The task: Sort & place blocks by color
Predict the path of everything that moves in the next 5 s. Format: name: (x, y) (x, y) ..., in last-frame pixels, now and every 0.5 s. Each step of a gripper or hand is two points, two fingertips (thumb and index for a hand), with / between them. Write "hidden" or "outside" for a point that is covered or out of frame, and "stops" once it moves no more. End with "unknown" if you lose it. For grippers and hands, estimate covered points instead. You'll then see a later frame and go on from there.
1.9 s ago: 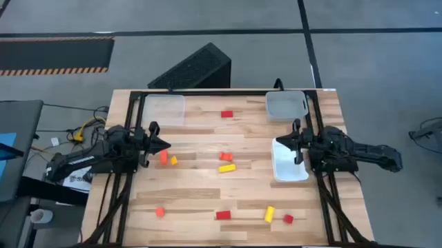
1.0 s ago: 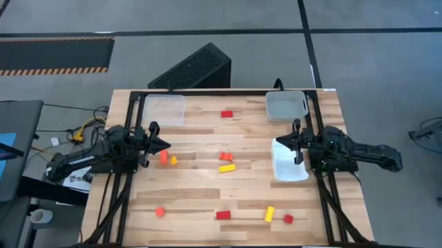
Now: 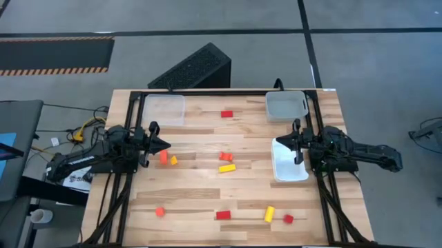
robot's right gripper: (276, 141)/(276, 139) (276, 141)/(276, 139) (276, 141)/(276, 139) (276, 141)/(276, 139) (277, 137)/(277, 135) (283, 126)/(283, 124) (272, 126)/(272, 124) (260, 129)/(261, 127) (245, 136)/(246, 132) (232, 147)/(233, 138) (221, 155)/(223, 145)

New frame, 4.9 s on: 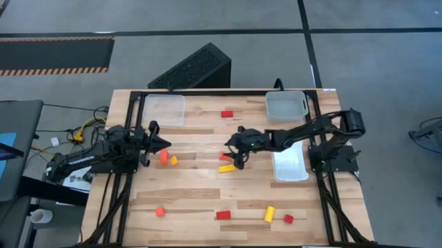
orange arch block: (226, 156) (226, 156) (226, 156) (226, 156) (226, 156) (226, 156) (226, 156) (226, 156) (227, 153) (253, 131) (276, 111)
robot's right gripper: (223, 155)/(225, 145) (219, 156)/(220, 146) (223, 155)/(226, 145) (227, 159)/(230, 149) (230, 161)/(233, 152) (229, 161)/(232, 151) (226, 162)/(229, 153) (225, 161)/(227, 155) (224, 157)/(226, 152) (249, 135)/(252, 131) (274, 112)/(279, 110)

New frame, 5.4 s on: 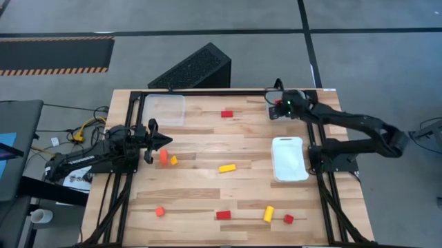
robot's left gripper: (172, 140)/(172, 140) (172, 140)/(172, 140) (172, 140)/(172, 140) (172, 140)/(172, 140) (172, 140)/(172, 140) (172, 138)/(172, 138) (172, 137)/(172, 137) (170, 128)/(170, 128) (171, 118)/(171, 118) (191, 113)/(194, 121) (215, 105)/(217, 115)
robot's right gripper: (275, 107)/(279, 106) (277, 108)/(281, 107) (275, 107)/(283, 105) (271, 104)/(278, 100) (255, 131)/(258, 124) (258, 140)/(259, 135) stops

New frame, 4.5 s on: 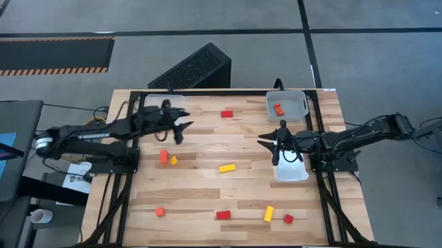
human hand: outside outside (205, 242)/(204, 232) outside outside outside (209, 237)/(207, 229) (213, 238)/(213, 230) (214, 237)/(217, 228) (212, 236)/(213, 230) (208, 234)/(206, 230)
robot's left gripper: (191, 113)/(194, 121) (215, 105)/(217, 115) (222, 100)/(223, 110) (226, 104)/(225, 117) (229, 101)/(229, 113) (225, 107)/(225, 116) (222, 105)/(221, 114) (226, 106)/(224, 116) (231, 100)/(230, 109) (227, 109)/(225, 115) (221, 113)/(221, 113)

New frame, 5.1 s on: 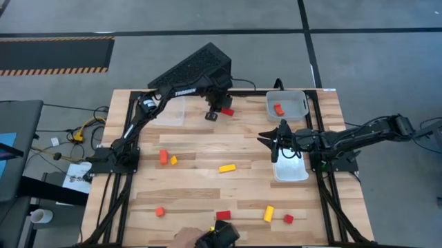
human hand: (207, 234)/(204, 229) (210, 230)/(206, 227) (212, 223)/(200, 211) (212, 222)/(200, 210) (211, 221)/(199, 209) (211, 220)/(198, 207) (212, 218)/(199, 208) (212, 217)/(200, 209) (211, 219)/(199, 212) outside outside
robot's left gripper: (220, 112)/(220, 112) (226, 108)/(226, 108) (224, 108)/(224, 108) (224, 110)/(224, 110) (224, 114)/(224, 114) (221, 108)/(221, 108) (222, 108)/(222, 108) (222, 112)/(222, 112) (217, 111)/(217, 111) (239, 99)/(239, 99) (237, 104)/(237, 104)

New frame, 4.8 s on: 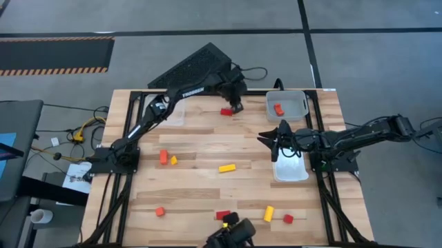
red rectangular block: (227, 112) (227, 112) (227, 112) (226, 112) (224, 113) (211, 116) (210, 117) (213, 118) stops
human hand: outside outside outside (213, 224)/(201, 211) (213, 220)/(199, 207) (203, 225)/(187, 211) outside outside outside outside outside
robot's left gripper: (239, 102)/(239, 102) (233, 105)/(233, 105) (219, 109)/(219, 109) (223, 109)/(223, 109) (221, 109)/(221, 109) (203, 116)/(203, 116) (211, 113)/(211, 113) (214, 114)/(214, 114) (215, 110)/(214, 112) (212, 110)/(211, 121) (210, 111)/(211, 121)

